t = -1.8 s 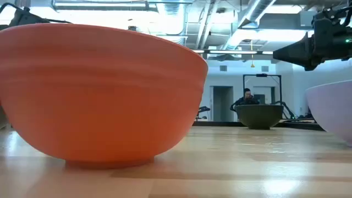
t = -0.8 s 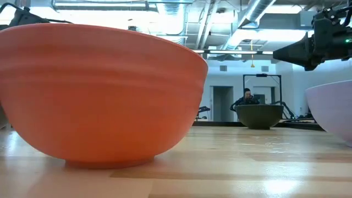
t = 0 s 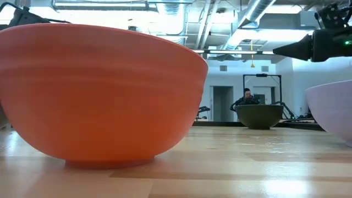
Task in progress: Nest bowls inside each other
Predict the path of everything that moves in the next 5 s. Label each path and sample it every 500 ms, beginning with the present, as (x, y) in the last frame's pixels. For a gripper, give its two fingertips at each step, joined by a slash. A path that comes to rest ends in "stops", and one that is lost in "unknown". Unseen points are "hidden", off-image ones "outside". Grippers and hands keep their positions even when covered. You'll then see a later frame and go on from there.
dark grey bowl: (259, 117) (259, 117) (259, 117) (259, 117) (259, 117) (259, 117) (259, 117) (259, 117) (259, 116) (259, 111) (256, 110)
robot's left gripper: (92, 87)/(97, 80) (98, 73)/(102, 63) (95, 63)/(98, 57) (92, 61)/(94, 56) (87, 68)/(89, 62) (83, 71)/(85, 65) stops
robot's right gripper: (272, 53)/(273, 53) (278, 33)/(280, 37) (278, 66)/(283, 70) (257, 77)/(262, 80) (238, 75)/(242, 77) (237, 94)/(248, 97) (234, 101)/(247, 103) (237, 108)/(250, 107) (241, 109)/(252, 108) (245, 130)/(254, 128) (242, 125)/(249, 123)

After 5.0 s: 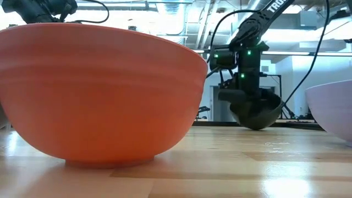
dark grey bowl: (256, 110) (257, 116) (253, 114) (239, 111) (222, 112) (209, 114) (203, 113) stops
robot's right gripper: (242, 125)/(249, 123) (243, 120)/(249, 118) (242, 118)/(243, 118) (212, 99)/(213, 99) (180, 109)/(183, 110) (170, 96)/(186, 100) (165, 85)/(181, 90) (179, 86)/(191, 89) (181, 106)/(194, 108) (183, 114)/(195, 115) (179, 115)/(188, 116)

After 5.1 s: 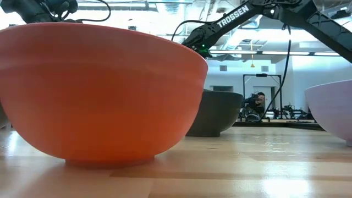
white bowl: hidden hidden hidden (189, 64) (197, 64) (206, 74) (207, 92) (208, 100) (201, 77) (202, 95) (201, 101)
robot's left gripper: (83, 72)/(85, 68) (83, 72)/(85, 68) (83, 72)/(85, 68) (82, 73)/(85, 68) (82, 73)/(85, 69) (82, 73)/(85, 69) (82, 73)/(85, 69) (82, 73)/(85, 69) (82, 73)/(85, 69) (82, 77)/(85, 73) (93, 62)/(95, 56)
robot's right gripper: (180, 115)/(187, 116) (184, 114)/(184, 114) (189, 93)/(189, 93) (199, 74)/(200, 75) (217, 76)/(218, 76) (220, 81)/(222, 81) (221, 88)/(227, 90) (223, 89)/(229, 91) (220, 90)/(221, 90) (220, 98)/(225, 100) (212, 80)/(225, 86)

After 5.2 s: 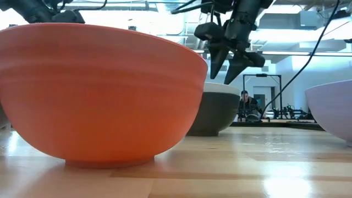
robot's left gripper: (87, 64)/(89, 59) (86, 64)/(88, 58) (83, 88)/(83, 85) (108, 70)/(104, 71) (111, 84)/(104, 85) (108, 99)/(101, 98) (118, 101)/(114, 102) (109, 111)/(108, 111) (115, 89)/(115, 89) (162, 51)/(162, 51) (199, 60)/(199, 60)
robot's right gripper: (212, 79)/(225, 86) (176, 64)/(187, 72) (185, 64)/(196, 67) (199, 61)/(210, 62) (199, 42)/(209, 47) (213, 35)/(223, 40) (225, 30)/(235, 34) (232, 27)/(241, 32) (244, 35)/(254, 36) (247, 38)/(257, 40) (259, 32)/(268, 35)

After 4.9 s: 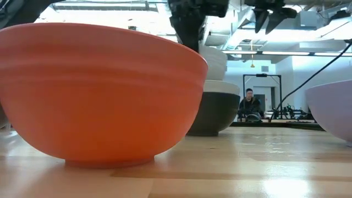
white bowl: (190, 67) (193, 74) (196, 80) (197, 86) (196, 92) stops
robot's left gripper: (195, 59)/(195, 59) (206, 56)/(206, 56) (200, 77)/(200, 77) (206, 78)/(207, 77) (205, 79)/(207, 78) (201, 64)/(202, 63) (208, 7)/(208, 6) (63, 26)/(63, 23) outside outside outside
robot's right gripper: (256, 34)/(265, 36) (264, 28)/(273, 31) (262, 26)/(272, 30) (262, 26)/(271, 30) (262, 26)/(271, 30) (262, 26)/(271, 30) (261, 23)/(269, 27) (264, 17)/(273, 22) (252, 20)/(260, 24) stops

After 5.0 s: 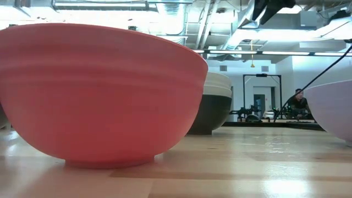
dark grey bowl: (0, 112) (0, 112) (0, 112) (0, 111) (21, 57) (106, 37) (163, 50) (187, 71) (192, 71) (194, 74) (194, 74)
robot's left gripper: outside outside outside outside outside (110, 22)/(110, 22) (180, 33)/(180, 33) (192, 62)/(192, 62) (198, 63)/(198, 63) (203, 62)/(203, 61) (203, 61)/(206, 59)

